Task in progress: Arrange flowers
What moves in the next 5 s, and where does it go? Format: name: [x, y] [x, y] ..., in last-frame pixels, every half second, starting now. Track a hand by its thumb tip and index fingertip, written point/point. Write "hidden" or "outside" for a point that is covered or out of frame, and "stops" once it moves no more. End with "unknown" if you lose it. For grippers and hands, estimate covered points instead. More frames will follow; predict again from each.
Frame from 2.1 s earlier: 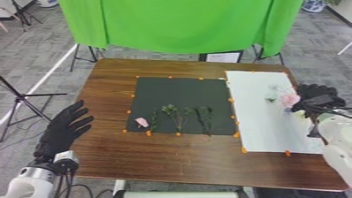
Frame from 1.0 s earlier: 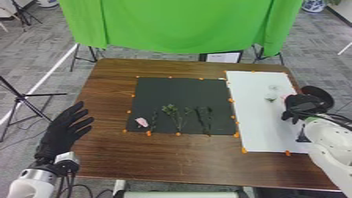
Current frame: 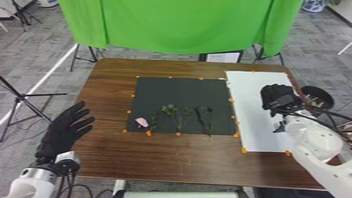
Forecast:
right robot hand: [265, 107]/[264, 101] [200, 87]/[197, 80] [157, 87]/[153, 80] [150, 93]/[146, 87] [150, 101]/[146, 94] [152, 101]/[146, 92] [153, 101]/[146, 90] [162, 110]/[159, 100] [171, 119]/[172, 110] [177, 136]/[165, 128] [214, 128]/[204, 118]

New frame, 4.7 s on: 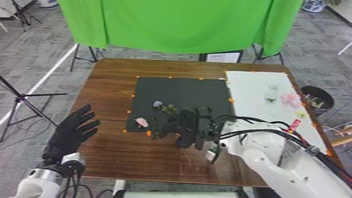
yellow flower: [301, 114] [301, 114] [301, 114] hidden hidden [262, 103] [214, 92] [171, 92] [165, 99] [167, 102] [168, 107]
right robot hand: [178, 144]/[161, 135] [237, 118]/[233, 106] [283, 110]/[285, 99] [296, 117]/[295, 110] [297, 117]/[296, 111] [276, 111]/[276, 105] [216, 97]/[214, 90] [174, 95]/[170, 88] [167, 100]/[164, 94] [169, 103]/[166, 97] [173, 103]/[169, 94]

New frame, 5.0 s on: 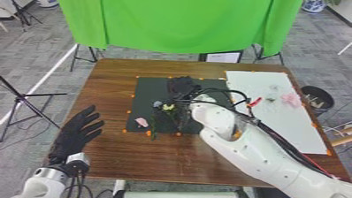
pale blue flower: [271, 97] hidden [271, 97] [271, 97] hidden [248, 101] [218, 102] [188, 103] [182, 105] [179, 107] [179, 107]
right robot hand: [173, 103]/[169, 94] [218, 79]/[221, 56] [261, 94]/[266, 78] [268, 105]/[267, 99] [263, 106]/[263, 100] [245, 104]/[247, 97] [216, 105]/[216, 98] [188, 107]/[186, 99] [182, 108]/[180, 99] [182, 105]/[185, 94] [209, 91]/[215, 75]

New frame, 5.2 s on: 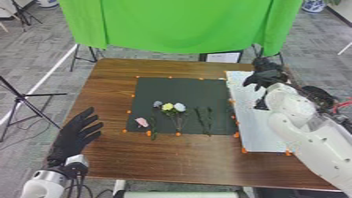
large pink lily: hidden [290, 100] [290, 100] [273, 102] [216, 94] [208, 98] [205, 104] [199, 107] [195, 108] stops
right robot hand: [244, 85]/[254, 65] [282, 100]/[286, 92] [283, 107]/[284, 101] [266, 100]/[268, 93] [212, 92]/[211, 85] [204, 97]/[202, 89] [199, 99]/[201, 89] [202, 90]/[211, 76] [230, 87]/[238, 73] [265, 96]/[265, 88] [271, 99]/[268, 92]

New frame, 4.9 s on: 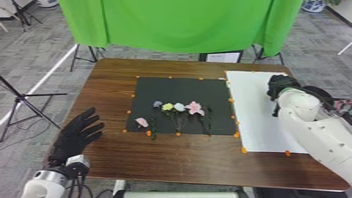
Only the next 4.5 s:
left robot hand: [94, 109]/[99, 117] [94, 109]/[99, 117] [94, 109]/[99, 117] [93, 109]/[98, 117] [94, 109]/[99, 117] [94, 109]/[99, 117] [94, 109]/[99, 117] [95, 109]/[100, 117] [94, 106]/[99, 115] [92, 100]/[97, 109]
right robot hand: [272, 99]/[269, 92] [267, 97]/[262, 91] [251, 101]/[247, 95] [228, 112]/[225, 107] [219, 115]/[214, 109] [214, 114]/[206, 106] [210, 113]/[199, 103] [202, 105]/[190, 91] [219, 75]/[213, 74] [249, 71]/[246, 80]

